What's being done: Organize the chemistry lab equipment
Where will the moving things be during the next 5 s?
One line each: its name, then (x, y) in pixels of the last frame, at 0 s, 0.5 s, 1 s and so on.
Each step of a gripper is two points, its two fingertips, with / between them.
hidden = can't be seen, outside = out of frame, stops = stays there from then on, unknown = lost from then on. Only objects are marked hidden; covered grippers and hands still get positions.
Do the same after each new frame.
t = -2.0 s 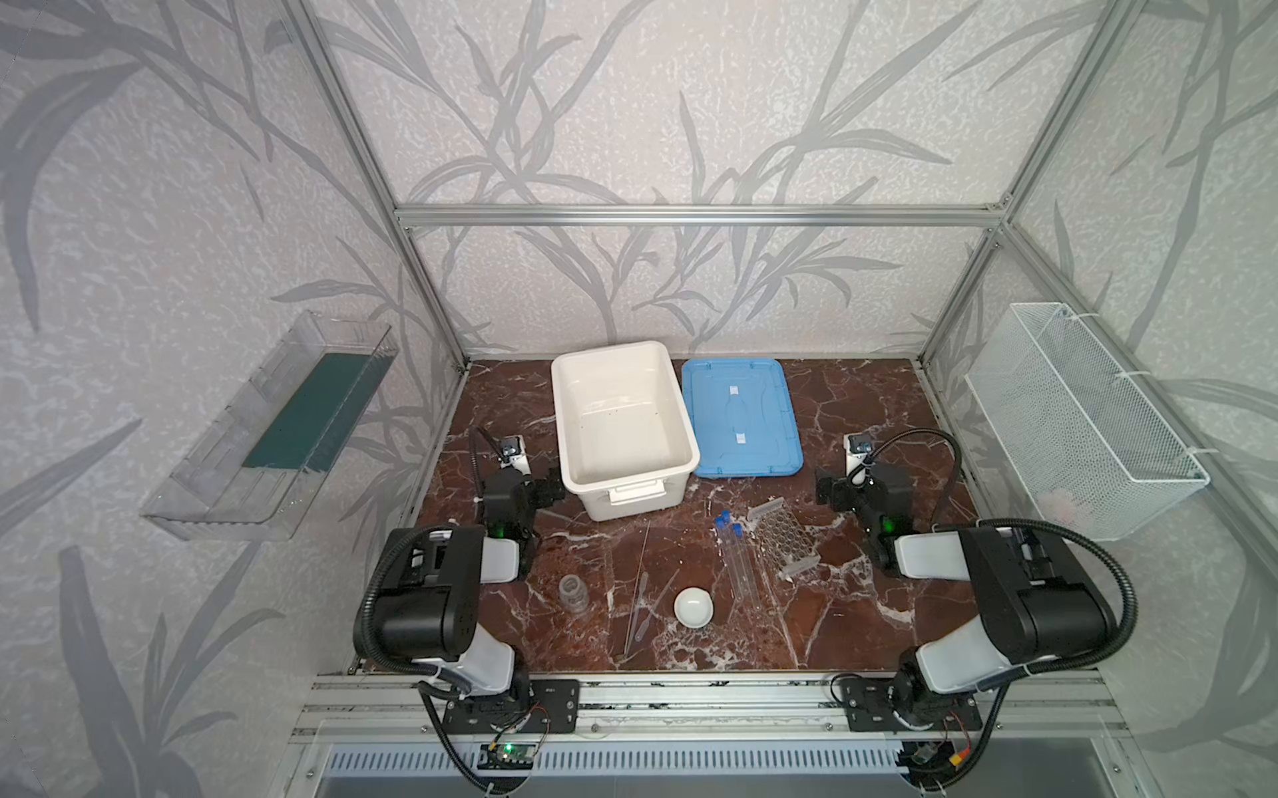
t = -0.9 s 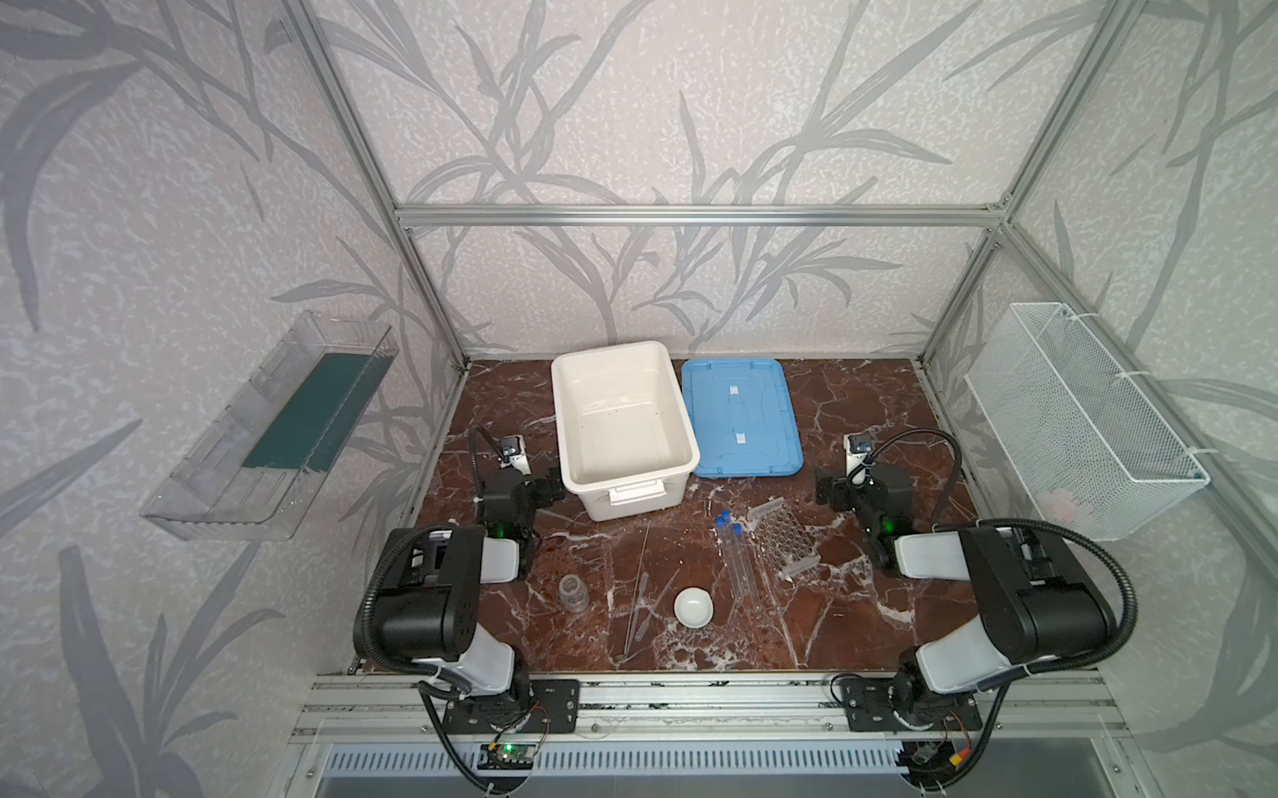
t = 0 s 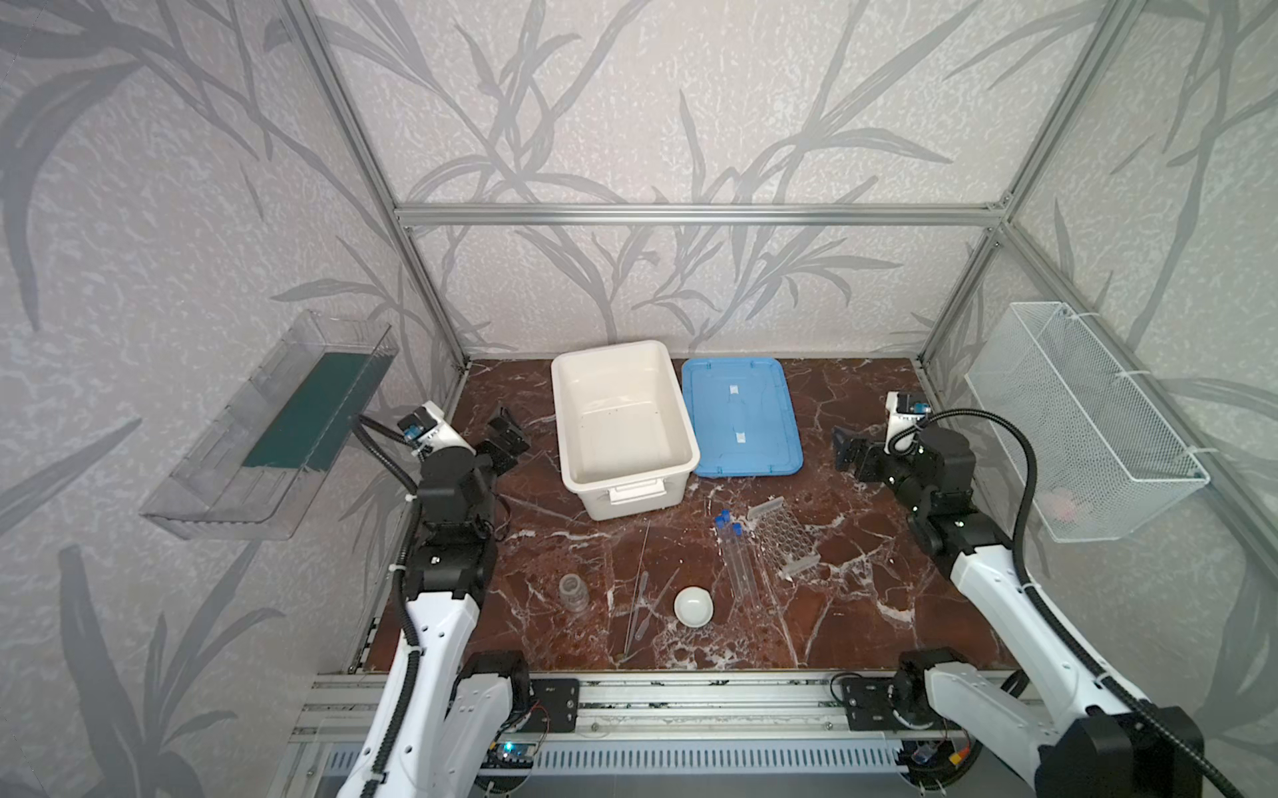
blue-capped test tube: (735, 553) (735, 553) (735, 553) (735, 553) (735, 553) (735, 553) (735, 553) (735, 552) (733, 544) (738, 530) (751, 521)
robot's left gripper: (458, 437)/(505, 407) (616, 420)/(666, 419) (718, 518)/(759, 533) (722, 539)/(746, 545) (717, 544)/(735, 548) (717, 549)/(730, 552) (711, 557)/(724, 560) (714, 564)/(723, 566) (712, 560)/(719, 561) (735, 546)/(741, 548) (753, 537)/(758, 540)
robot's right gripper: (833, 431)/(883, 432) (776, 483)/(818, 467) (786, 518)/(824, 508) (793, 530)/(829, 523) (796, 535)/(832, 529) (796, 536)/(833, 530) (797, 536)/(834, 531) (796, 539)/(835, 535) (793, 535)/(834, 531) (768, 521)/(802, 517) (749, 504)/(769, 506)

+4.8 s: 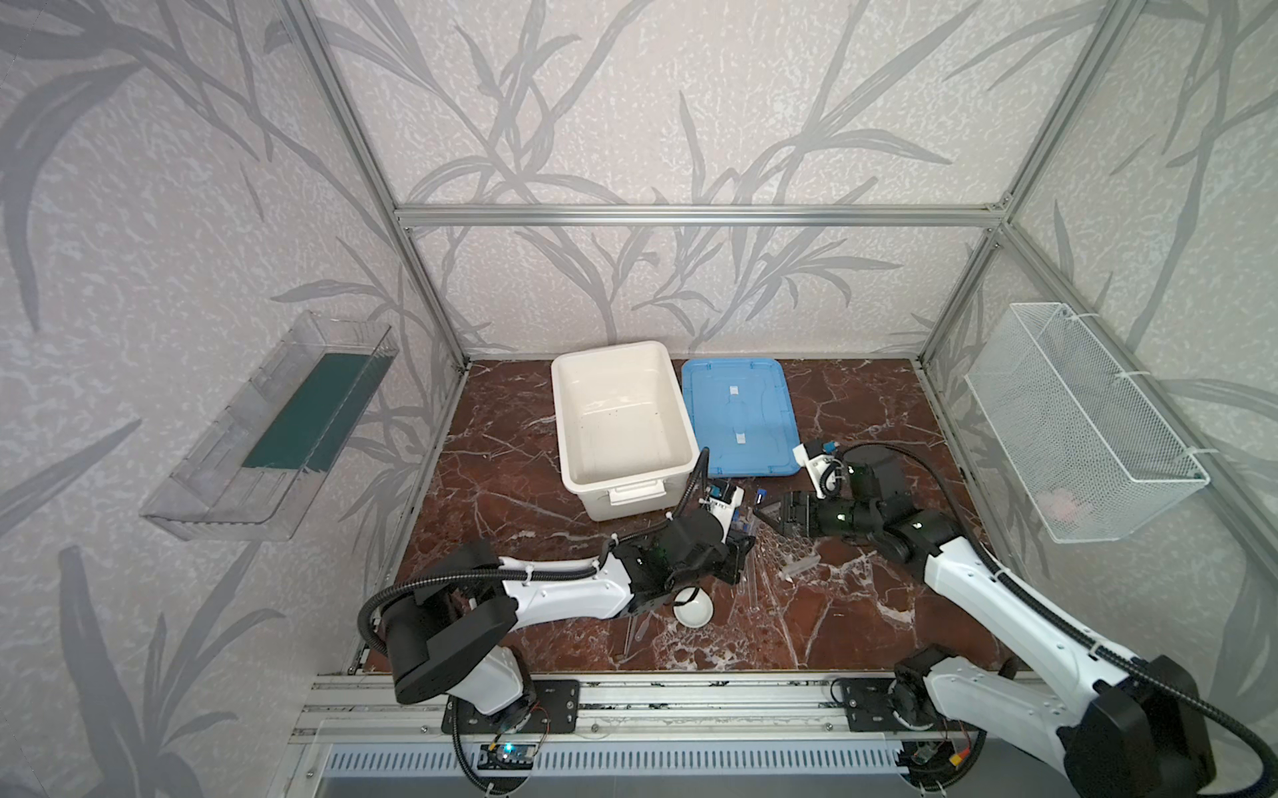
blue-capped test tube: (749, 523) (753, 519) (753, 519) (759, 514) (791, 488) (791, 482) (787, 489) (785, 496) stops
robot's left gripper: (747, 538)/(753, 541) (754, 538)/(759, 541) (754, 539)/(760, 542) (741, 532)/(775, 550) (747, 498)/(794, 506) (747, 507)/(792, 512) (747, 510)/(792, 514) (744, 514)/(790, 518) (725, 526)/(773, 532) (722, 545)/(750, 551) (727, 551)/(745, 556)
robot's right gripper: (755, 510)/(783, 510) (749, 501)/(762, 502) (753, 502)/(759, 502) (756, 499)/(762, 499) (795, 454)/(803, 451) (788, 447)/(797, 444) (787, 457)/(794, 454) (783, 463)/(792, 460) (775, 472)/(806, 462) (806, 477)/(857, 471) (814, 512)/(864, 506)

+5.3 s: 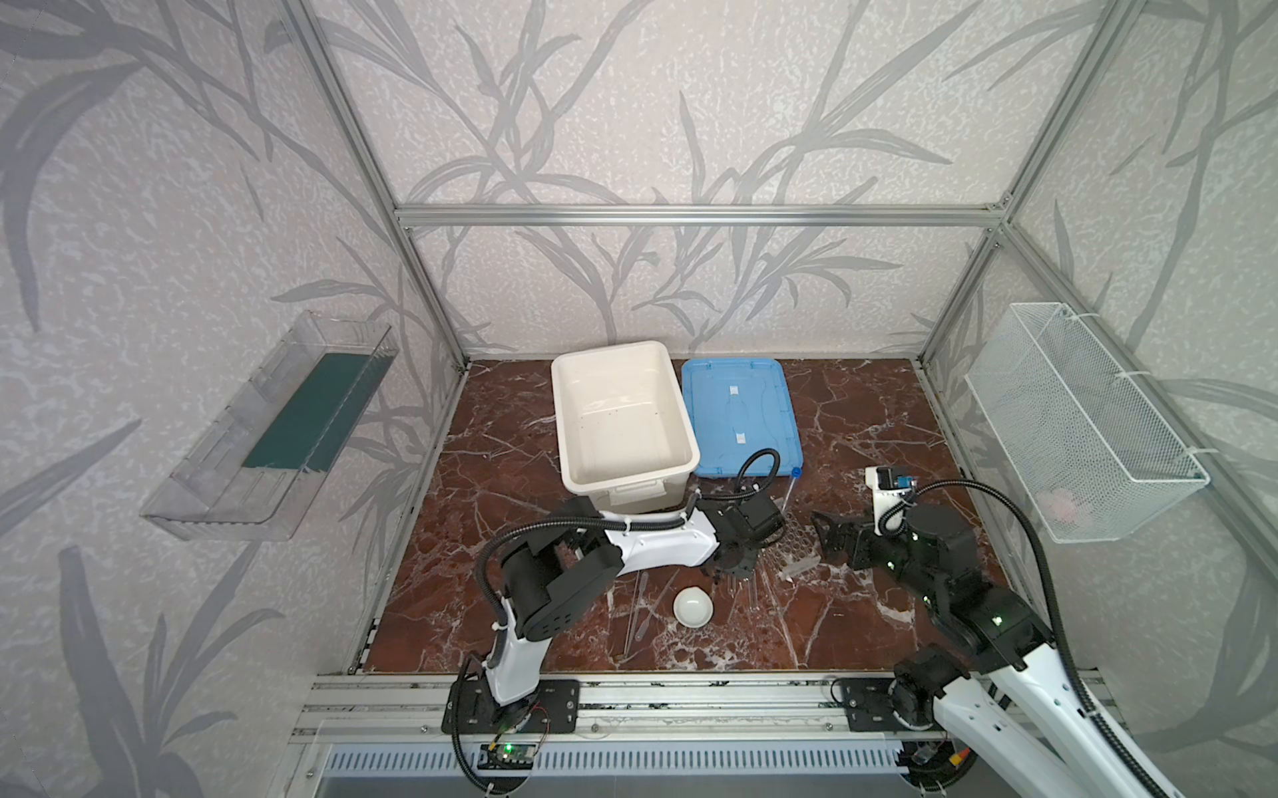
blue-capped test tube: (739, 565) (739, 565) (739, 565) (737, 547) (746, 525) (756, 519) (761, 517) (771, 513) (797, 508) stops
robot's left gripper: (724, 556)/(739, 561) (727, 567)/(740, 572) (725, 569)/(733, 572) (723, 559)/(730, 560) (738, 546)/(744, 549) (749, 547)/(755, 551) (752, 549)/(758, 553) (739, 537)/(779, 562) (745, 526)/(790, 542) (744, 534)/(791, 548) (745, 537)/(791, 551)
robot's right gripper: (812, 515)/(861, 509) (810, 520)/(858, 514) (811, 522)/(859, 516) (805, 523)/(852, 517) (786, 505)/(823, 499) (759, 495)/(781, 494) (758, 487)/(765, 488) (768, 487)/(774, 487) (803, 475)/(811, 472) stops

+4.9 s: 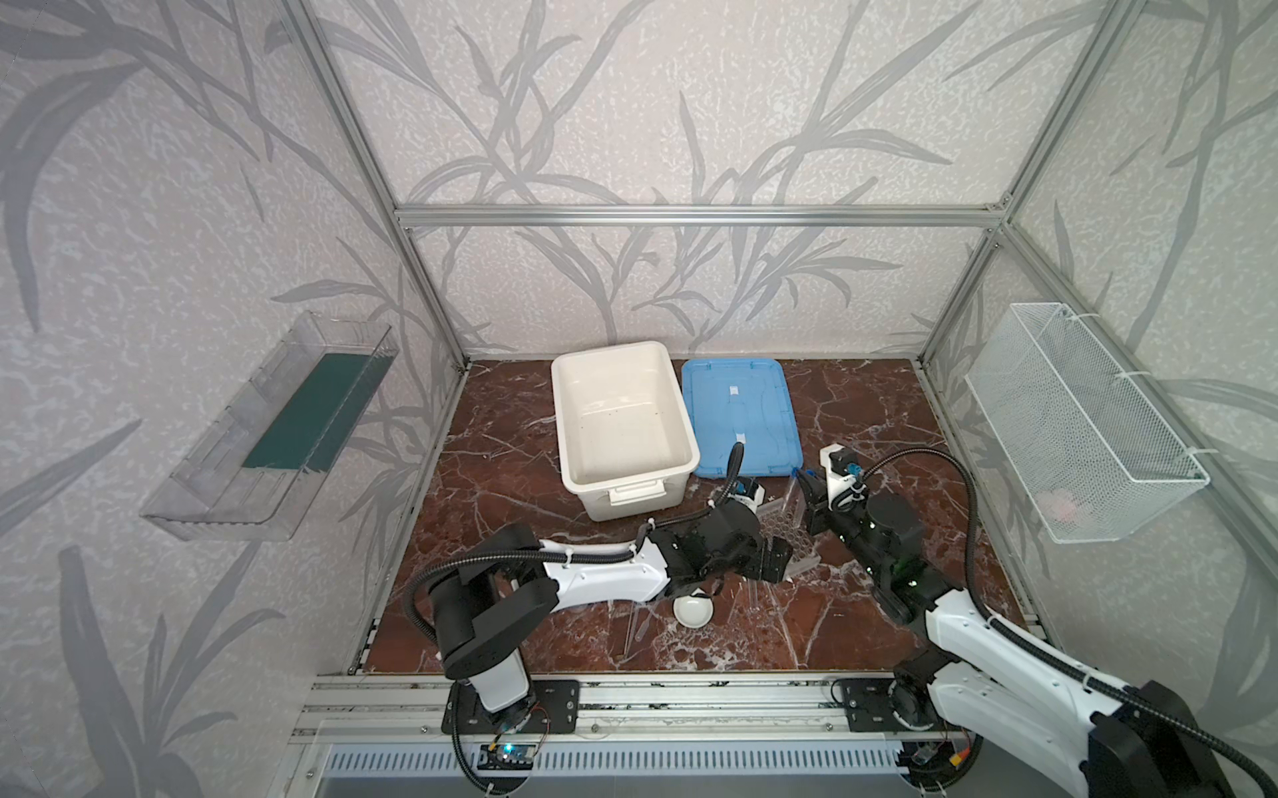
blue-capped test tube: (747, 567) (747, 567) (747, 567) (747, 567) (747, 567) (747, 567) hidden hidden hidden (747, 539) (759, 519)
robot's left gripper: (744, 537)/(791, 551) (745, 538)/(791, 551) (744, 538)/(791, 549) (729, 540)/(778, 552) (732, 552)/(768, 566) (736, 567)/(761, 579) (730, 585)/(749, 595) (723, 586)/(736, 592) (720, 580)/(728, 584) (732, 564)/(739, 567) (749, 552)/(756, 556)
robot's right gripper: (798, 472)/(807, 469) (798, 473)/(807, 470) (798, 484)/(807, 480) (795, 490)/(835, 476) (831, 487)/(883, 489) (826, 517)/(877, 519) (825, 514)/(876, 516) (828, 512)/(877, 513) (826, 515)/(874, 514) (811, 514)/(856, 510) (784, 502)/(818, 490)

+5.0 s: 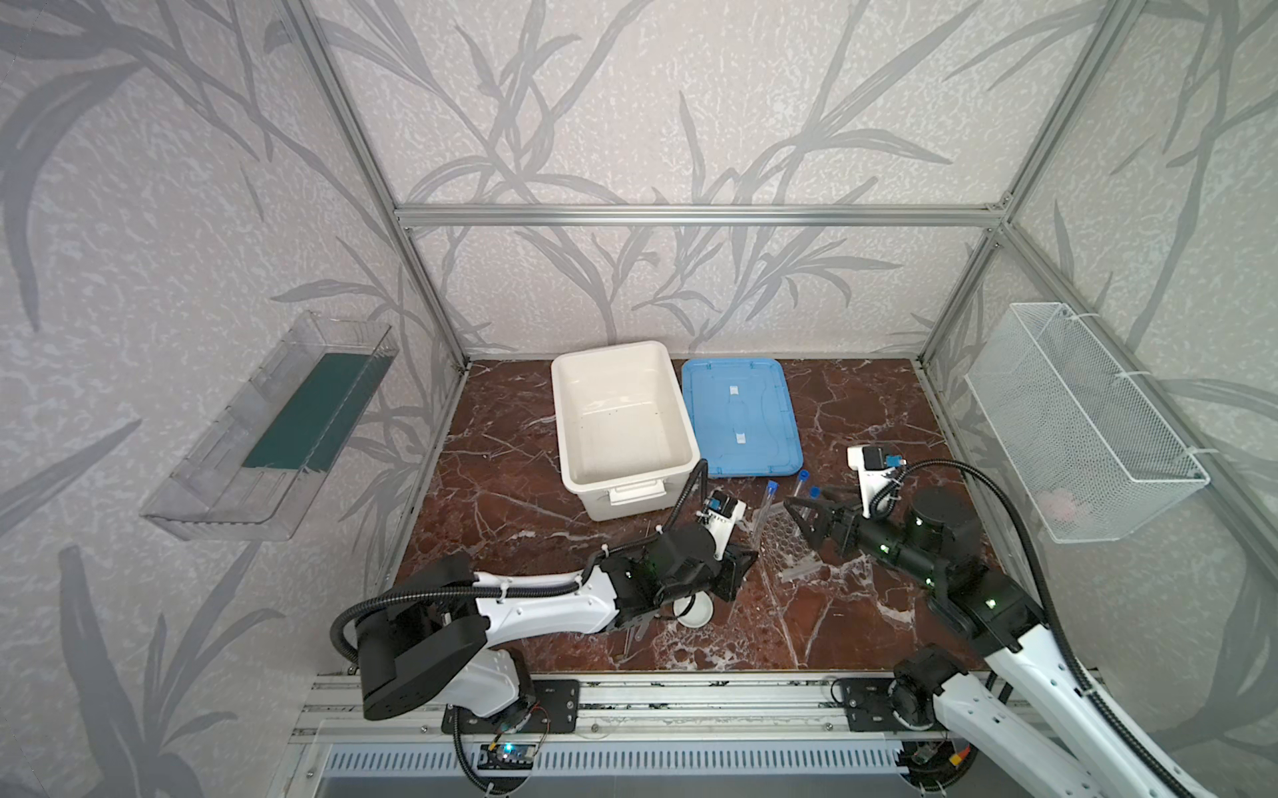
blue-capped test tube: (759, 519) (759, 519) (759, 519) (763, 518) (783, 516) (812, 515) (818, 519) (817, 523) (815, 530) (815, 537) (815, 541)
robot's left gripper: (749, 552)/(756, 556) (751, 547)/(757, 552) (751, 546)/(757, 550) (752, 547)/(760, 553) (744, 533)/(785, 559) (757, 537)/(798, 559) (765, 536)/(807, 556) (765, 539)/(807, 559) (766, 540)/(807, 559) (766, 539)/(807, 559) (770, 521)/(816, 542)
robot's right gripper: (784, 502)/(818, 490) (758, 482)/(776, 480) (755, 481)/(763, 481) (757, 485)/(762, 484) (776, 482)/(782, 479) (816, 485)/(825, 482) (822, 491)/(831, 488) (818, 495)/(827, 492) (815, 500)/(824, 497) (813, 504)/(826, 501) (816, 490)/(870, 482)

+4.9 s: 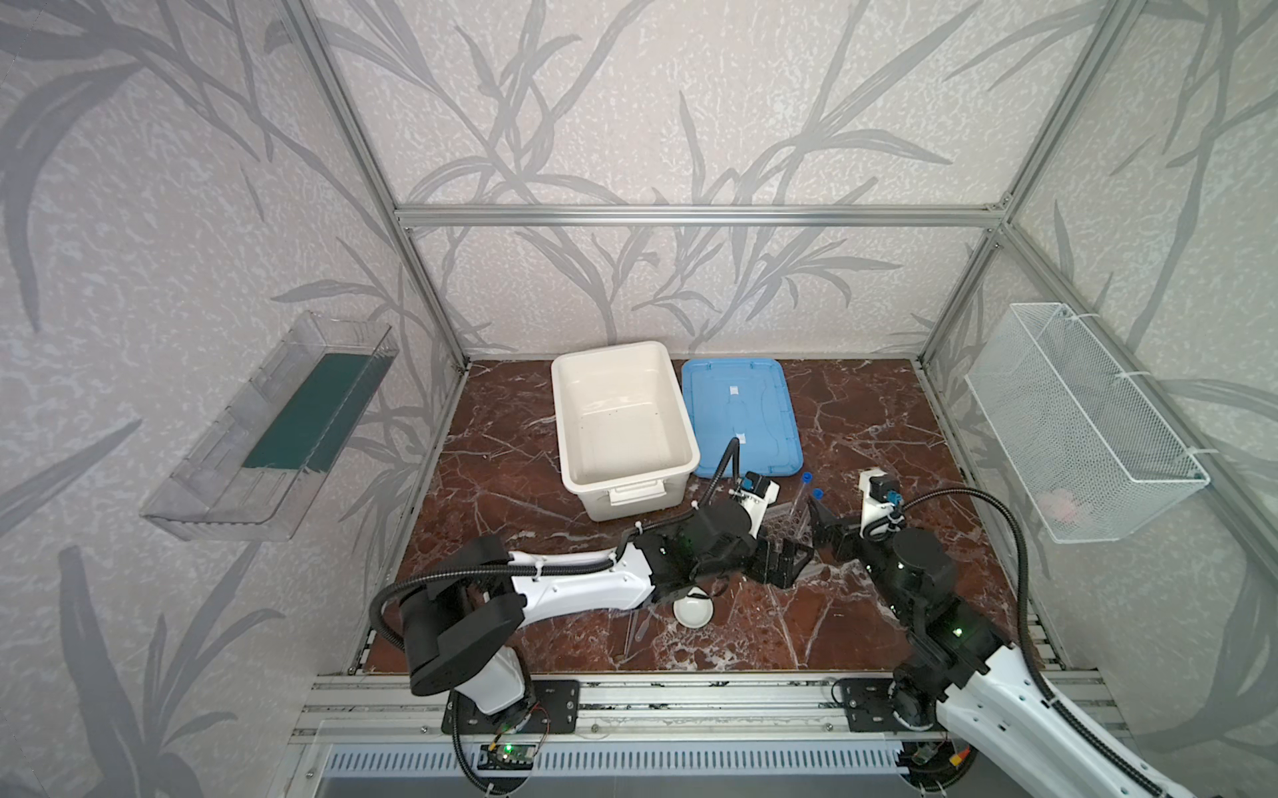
white plastic bin: (623, 427) (623, 427) (623, 427) (623, 427) (619, 428) (601, 423) (579, 427) (586, 419) (593, 411) stops
robot's left gripper: (767, 532)/(811, 552) (720, 431)/(772, 446) (575, 399)/(629, 389) (538, 426)/(579, 412) (541, 427)/(562, 417) (538, 438)/(546, 432) (544, 475)/(558, 449) (592, 476)/(612, 442) (626, 464)/(649, 430) (656, 446)/(681, 411) (667, 439)/(703, 403)
robot's right gripper: (809, 499)/(861, 490) (807, 465)/(859, 453) (742, 439)/(786, 416) (694, 455)/(736, 428) (689, 474)/(729, 447) (674, 495)/(712, 465) (671, 494)/(710, 464) (677, 487)/(719, 460) (699, 474)/(745, 450) (723, 466)/(773, 447) (734, 465)/(784, 446)

